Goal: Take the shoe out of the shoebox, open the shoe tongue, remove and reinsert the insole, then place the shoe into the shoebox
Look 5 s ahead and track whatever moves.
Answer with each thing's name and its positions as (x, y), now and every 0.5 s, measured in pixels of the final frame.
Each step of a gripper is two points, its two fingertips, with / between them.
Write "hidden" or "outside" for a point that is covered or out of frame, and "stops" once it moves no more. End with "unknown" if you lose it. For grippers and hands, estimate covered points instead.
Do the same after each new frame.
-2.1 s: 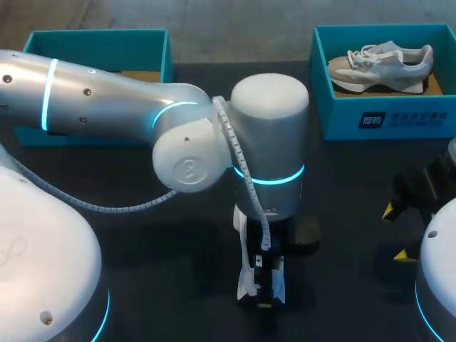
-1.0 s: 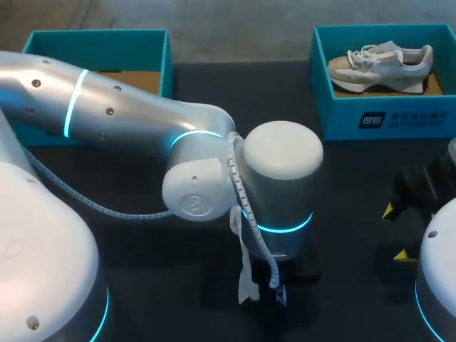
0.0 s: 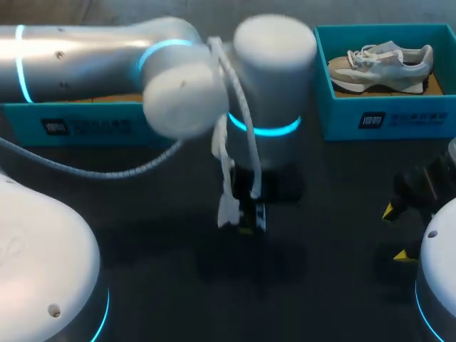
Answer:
white sneaker with black logo: (241, 172) (234, 159) (211, 111) (187, 72) (169, 54) (144, 32) (118, 18) (99, 14) (95, 14) (92, 15) (81, 17)
robot's left gripper: (245, 225)/(245, 231) (237, 213)/(237, 219) (212, 150)/(212, 154) (178, 106)/(177, 110) (175, 105)/(175, 109) (134, 57)/(133, 61) (110, 46)/(109, 49) (81, 39)/(80, 42) (64, 36)/(61, 40) (65, 38)/(62, 41) (26, 33)/(20, 35)

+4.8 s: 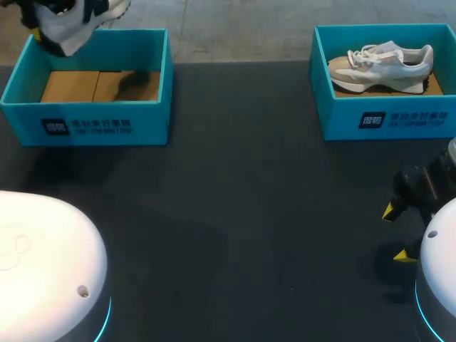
white sneaker with black logo: (85, 16) (73, 19) (71, 25) (69, 29) (72, 38) (79, 51) (87, 62) (90, 70) (91, 77) (91, 84) (93, 91)
robot's left gripper: (39, 34)/(34, 36) (10, 34)/(4, 35) (3, 38)/outside (4, 35)/outside (14, 40)/(8, 39) (22, 52)/(17, 51) (32, 61)/(26, 60) (32, 66)/(27, 65) (36, 75)/(31, 74) (35, 83)/(30, 82) (36, 94)/(31, 93)

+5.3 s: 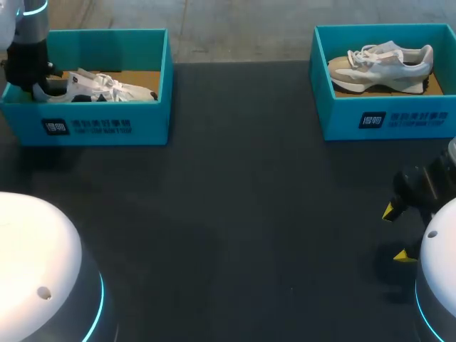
robot's left gripper: (39, 99)/(34, 98) (41, 103)/(36, 102) (45, 104)/(40, 103) (50, 105)/(37, 103) (58, 94)/(25, 90) (52, 74)/(17, 72) (32, 60)/outside (26, 58)/outside stops
robot's right gripper: (398, 259)/(388, 222) (398, 259)/(388, 222) (398, 259)/(388, 222) (398, 259)/(388, 222) (398, 259)/(388, 222) (398, 259)/(388, 222) (398, 259)/(388, 222) (398, 259)/(388, 222) (398, 232)/(384, 195) (401, 188)/(393, 155) (401, 159)/(394, 128)

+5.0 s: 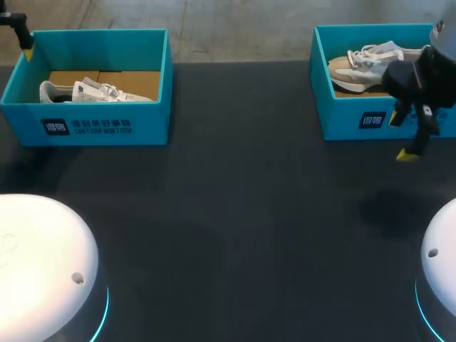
robot's right gripper: (401, 159)/(394, 128) (393, 141)/(390, 112) (393, 140)/(390, 112) (394, 128)/(400, 101) (409, 85)/(432, 68) (409, 71)/(439, 65) (399, 60)/(435, 58) (404, 52)/(439, 47) (411, 47)/(445, 42) (411, 53)/(445, 47) (413, 58)/(446, 53)

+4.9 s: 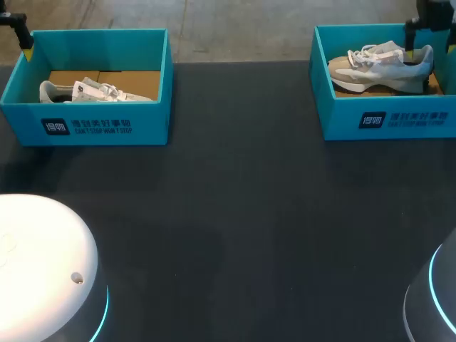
white and beige sneaker: (383, 69) (383, 69) (383, 69) (383, 69) (382, 69) (383, 63) (390, 45) (393, 27) (388, 16) (383, 4) (364, 16)
robot's right gripper: (412, 57)/(445, 52) (413, 62)/(444, 57) (415, 65)/(439, 62) (417, 70)/(439, 67) (422, 72)/(431, 72) (426, 68)/(431, 68) (440, 47)/(445, 47) (448, 26)/(454, 26) (455, 12)/outside (455, 2)/outside (424, 29)/(432, 28)

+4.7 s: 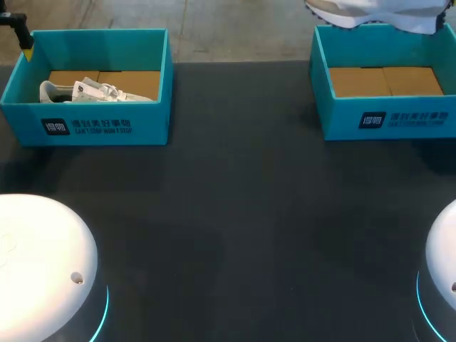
white and beige sneaker: (381, 0) (353, 27) (339, 48) (333, 64) (298, 116) (273, 165) (269, 170) (251, 209) (241, 231) (236, 239) (235, 241)
robot's right gripper: (442, 7)/(449, 6) (417, 41)/(425, 41) (407, 59)/(415, 59) (408, 65)/(416, 65) (368, 122)/(376, 121) (342, 165)/(349, 165) (340, 174)/(348, 174) (319, 210)/(326, 209) (307, 230)/(314, 229) (303, 238)/(309, 238) (301, 243)/(307, 242)

